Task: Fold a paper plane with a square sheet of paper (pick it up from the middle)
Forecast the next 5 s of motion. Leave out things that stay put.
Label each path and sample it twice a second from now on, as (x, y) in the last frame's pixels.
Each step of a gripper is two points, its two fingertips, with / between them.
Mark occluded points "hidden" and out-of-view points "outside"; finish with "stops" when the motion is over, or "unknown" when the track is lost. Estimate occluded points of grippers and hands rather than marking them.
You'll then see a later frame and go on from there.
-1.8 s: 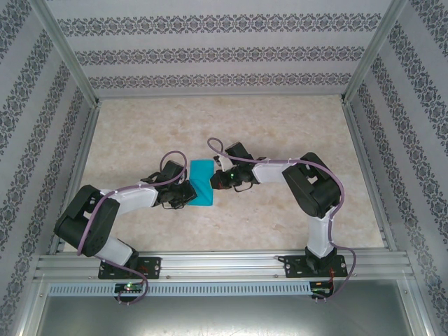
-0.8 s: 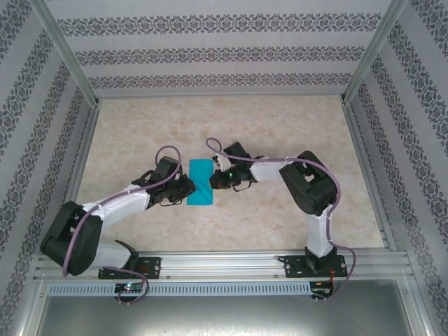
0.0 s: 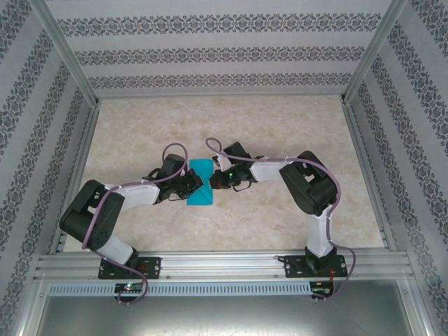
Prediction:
robot's right gripper: (211, 186)/(211, 186) (211, 186)/(211, 186) (212, 179)/(216, 179) (202, 198)/(202, 198) (203, 199)/(203, 199) (206, 201)/(206, 201) (209, 203)/(209, 203) (214, 206)/(214, 206) (206, 197)/(206, 197) (209, 200)/(209, 200) (209, 200)/(209, 200)

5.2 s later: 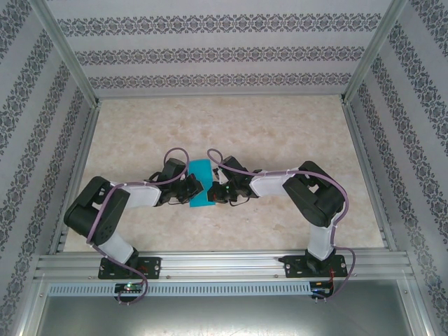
robot's left gripper: (202, 190)/(202, 189) (201, 190)/(201, 190) (194, 186)/(195, 186) (190, 184)/(191, 184) (187, 184)/(187, 183) (186, 183)/(186, 183) (186, 183)/(186, 182) (186, 183)/(187, 182) (187, 183)/(187, 182) stops
robot's right gripper: (209, 200)/(209, 200) (209, 200)/(209, 200) (209, 199)/(209, 199) (209, 199)/(209, 199) (209, 199)/(209, 199) (200, 191)/(200, 191) (194, 196)/(194, 196) (195, 194)/(195, 194) (196, 192)/(196, 192) (201, 195)/(201, 195) (199, 189)/(199, 189)

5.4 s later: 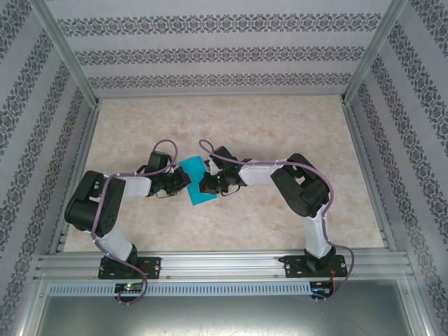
robot's left gripper: (190, 183)/(190, 182) (190, 182)/(190, 182) (177, 179)/(178, 179) (193, 184)/(194, 184) (193, 188)/(194, 187) (183, 185)/(183, 185) (191, 182)/(192, 182) (194, 186)/(195, 186) stops
robot's right gripper: (201, 192)/(201, 192) (202, 193)/(202, 193) (203, 193)/(203, 193) (203, 193)/(203, 193) (203, 193)/(203, 193) (202, 194)/(202, 194) (202, 193)/(202, 193) (201, 194)/(201, 194) (203, 193)/(203, 193) (209, 196)/(209, 196) (217, 201)/(217, 201)

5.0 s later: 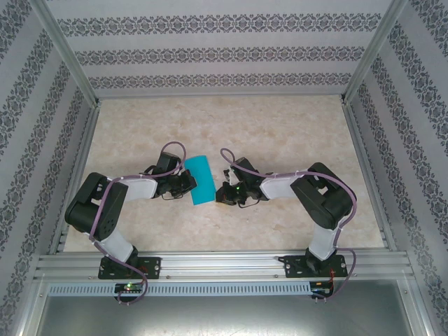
teal paper sheet: (200, 180) (200, 181) (200, 181) (200, 181) (214, 178) (227, 175) (230, 177) (221, 184) (218, 187) stops
robot's left gripper: (195, 186)/(195, 185) (196, 182)/(197, 181) (196, 183)/(197, 182) (196, 185)/(197, 184) (193, 173)/(195, 172) (171, 165)/(174, 163) (144, 175)/(148, 172) (148, 177)/(153, 174) (202, 166)/(204, 165) (213, 180)/(214, 180) (214, 181)/(214, 180)
robot's right gripper: (216, 201)/(217, 201) (214, 184)/(219, 185) (212, 186)/(217, 188) (208, 187)/(212, 188) (212, 184)/(212, 184) (253, 164)/(253, 164) (235, 185)/(235, 185) (206, 198)/(215, 196) (208, 200)/(208, 200) (209, 206)/(209, 206) (207, 215)/(207, 215)

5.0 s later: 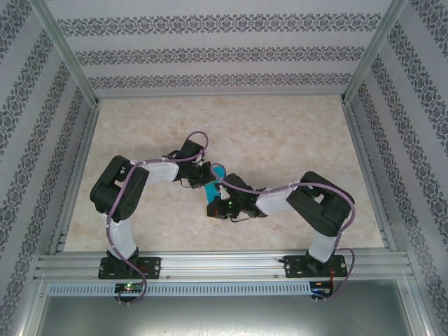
robot's left gripper: (214, 181)/(214, 180) (214, 180)/(214, 179) (214, 176)/(216, 175) (206, 178)/(207, 178) (207, 179)/(208, 179) (207, 179)/(208, 179) (208, 179)/(209, 179) (212, 178)/(214, 177) (217, 185)/(227, 190) (222, 207)/(231, 217) (227, 206)/(228, 207)
robot's right gripper: (207, 215)/(207, 215) (225, 193)/(230, 194) (230, 192)/(236, 194) (228, 192)/(235, 194) (226, 190)/(232, 192) (227, 191)/(233, 193) (225, 189)/(230, 191) (225, 187)/(228, 188) stops

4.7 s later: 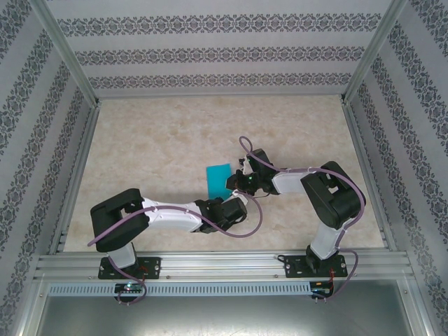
robot's left gripper: (222, 206)/(230, 215) (228, 204)/(228, 204) (221, 202)/(222, 202) (220, 205)/(220, 206) (219, 205)/(219, 205) (218, 199)/(219, 199) (217, 200)/(217, 200) (215, 201)/(215, 202) stops
robot's right gripper: (226, 187)/(227, 188) (226, 186)/(228, 188) (234, 177)/(239, 180) (222, 173)/(226, 174) (222, 181)/(225, 182) stops

